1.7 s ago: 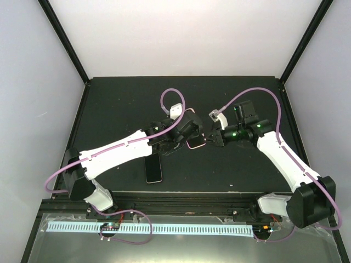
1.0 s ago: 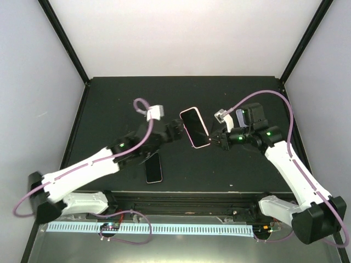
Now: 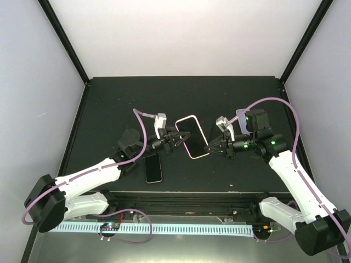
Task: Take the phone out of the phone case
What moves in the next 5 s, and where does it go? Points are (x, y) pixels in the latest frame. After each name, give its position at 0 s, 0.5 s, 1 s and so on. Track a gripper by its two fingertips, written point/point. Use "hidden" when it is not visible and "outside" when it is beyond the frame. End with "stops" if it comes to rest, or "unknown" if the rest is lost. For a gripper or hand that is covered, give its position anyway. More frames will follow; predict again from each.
pink phone case: (192, 137) (192, 139) (192, 142) (192, 144) (192, 146) (191, 144) (189, 139) (187, 132) (190, 131) (195, 133) (203, 136)
black phone: (192, 137) (192, 139) (192, 142) (192, 144) (192, 146) (191, 144) (189, 139) (187, 132) (190, 131) (195, 133) (203, 136)
left gripper: (190, 133)/(190, 135) (191, 134)/(191, 137) (192, 136)/(192, 139) (192, 138)/(192, 141) (192, 140)/(192, 143) (191, 137)/(191, 140) (189, 132)/(189, 135) (186, 126)/(186, 129) (189, 125)/(189, 128) (177, 115)/(176, 121) (194, 144)/(194, 151)
right gripper: (205, 148)/(206, 151) (208, 146)/(209, 159) (209, 149)/(209, 164) (208, 153)/(207, 164) (206, 158)/(205, 165) (205, 154)/(203, 162) (203, 145)/(201, 155) (202, 134)/(202, 142) (204, 133)/(204, 139) (206, 138)/(207, 142) (210, 141)/(210, 144)

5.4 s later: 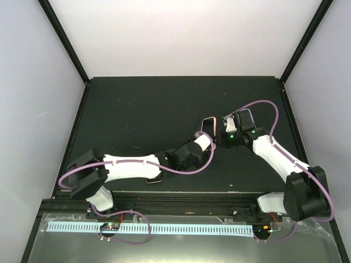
pink phone case: (208, 134) (208, 135) (207, 133) (205, 130) (208, 129) (213, 129) (223, 125) (233, 121) (235, 119) (233, 116) (231, 120)
black phone: (208, 134) (207, 135) (206, 133) (205, 130) (202, 127) (197, 124) (193, 127) (189, 131) stops
left gripper: (207, 141)/(210, 147) (202, 137)/(211, 141) (201, 135)/(212, 137) (199, 136)/(209, 138) (196, 134)/(203, 136) (189, 130)/(194, 132) (187, 132)/(193, 134) (184, 134)/(192, 135) (183, 135)/(193, 136) (182, 132)/(192, 133) (182, 152)/(180, 162)
right gripper: (215, 139)/(216, 143) (215, 138)/(216, 143) (215, 135)/(215, 140) (211, 134)/(212, 138) (213, 134)/(214, 138) (217, 134)/(218, 138) (228, 131)/(229, 135) (239, 128)/(240, 132) (241, 126)/(242, 130) (240, 120)/(241, 123) (237, 120)/(239, 123)

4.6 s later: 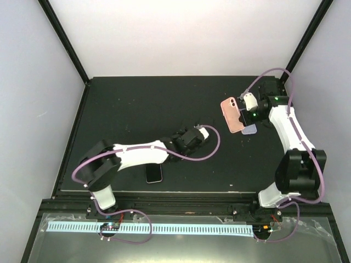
pink phone case: (233, 115) (231, 122) (230, 125) stops
silver-edged phone in dark case: (153, 168) (153, 168) (153, 168) (153, 168) (153, 168) (153, 168) (153, 168) (153, 168) (153, 168) (153, 166) (158, 155)
left gripper: (182, 130)/(191, 132) (182, 160)/(176, 173) (177, 158)/(171, 173) (166, 152)/(165, 167) (154, 154)/(166, 162) (142, 157)/(167, 158) (138, 161)/(166, 159) (136, 163)/(164, 160) (138, 163)/(164, 161) (141, 162)/(163, 160) (151, 150)/(165, 152)
right gripper: (240, 118)/(241, 121) (236, 121)/(238, 124) (236, 125)/(236, 129) (237, 116)/(240, 122) (235, 117)/(240, 127) (233, 119)/(240, 132) (232, 119)/(240, 133) (231, 119)/(240, 133) (231, 119)/(239, 133) (231, 119)/(239, 133) (228, 120)/(236, 133)

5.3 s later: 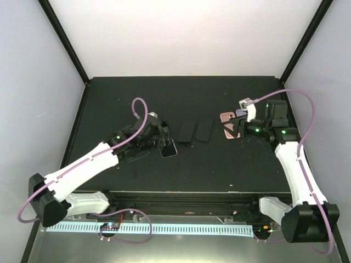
silver-edged phone in dark case: (166, 142) (172, 130) (177, 119) (185, 138) (194, 157) (197, 167) (197, 173) (196, 163) (193, 146) (196, 139) (200, 138)
left gripper: (166, 135)/(168, 144) (173, 126)/(176, 135) (179, 118)/(183, 127) (176, 131)/(176, 139) (173, 144)/(169, 151) (181, 159)/(178, 164) (189, 170)/(188, 174) (188, 164)/(187, 168) (183, 152)/(181, 156) (187, 146)/(185, 150) (187, 144)/(188, 149)
right gripper: (221, 123)/(230, 134) (204, 126)/(208, 134) (190, 128)/(190, 133) (199, 142)/(200, 146) (209, 156)/(210, 160) (212, 164)/(212, 168) (213, 170)/(213, 174) (215, 153)/(215, 160) (216, 125)/(215, 137) (214, 127)/(214, 134) (213, 133)/(213, 136)

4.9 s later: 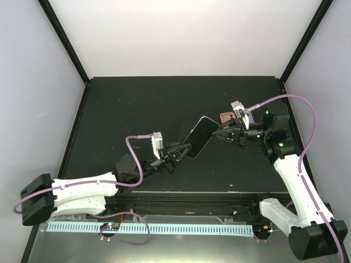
silver-edged phone in dark case: (200, 137) (200, 141) (195, 158) (188, 172) (187, 174) (183, 164) (179, 151) (184, 159) (184, 163) (183, 167) (182, 171)
left gripper: (191, 145)/(190, 148) (175, 141)/(181, 151) (174, 155)/(176, 163) (183, 170)/(180, 173) (185, 172)/(184, 174) (180, 161)/(177, 164) (173, 149)/(170, 152) (178, 156)/(174, 159) (178, 159)/(173, 162) (177, 162)/(173, 165) (177, 165)/(172, 168)
right gripper: (213, 131)/(213, 135) (213, 136)/(214, 139) (206, 151)/(206, 154) (197, 163)/(197, 166) (195, 164)/(195, 167) (197, 161)/(197, 169) (200, 158)/(201, 171) (202, 164)/(201, 173) (200, 168)/(200, 176) (199, 172)/(199, 180) (197, 177)/(198, 184)

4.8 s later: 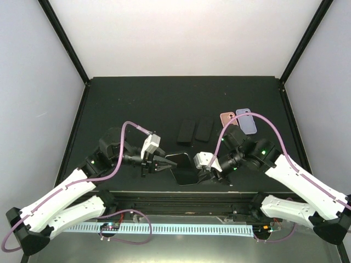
silver-edged phone in dark case: (183, 169) (182, 174) (183, 174) (181, 168) (181, 161) (181, 159) (183, 151) (182, 144) (191, 142) (194, 141) (196, 141)
left gripper: (177, 164)/(172, 167) (177, 168)/(172, 170) (179, 167)/(175, 170) (176, 161)/(171, 164) (175, 157)/(171, 160) (174, 155)/(170, 158) (177, 144)/(173, 147) (172, 118)/(167, 127) (184, 142)/(179, 150) (187, 144)/(187, 149) (190, 145)/(195, 148)
right gripper: (199, 174)/(199, 182) (196, 181)/(197, 188) (195, 180)/(197, 188) (196, 171)/(197, 178) (195, 159)/(197, 168) (190, 150)/(196, 162) (193, 147)/(196, 154) (191, 145)/(192, 149) (198, 144)/(198, 148) (201, 143)/(201, 147) (203, 142)/(203, 146)

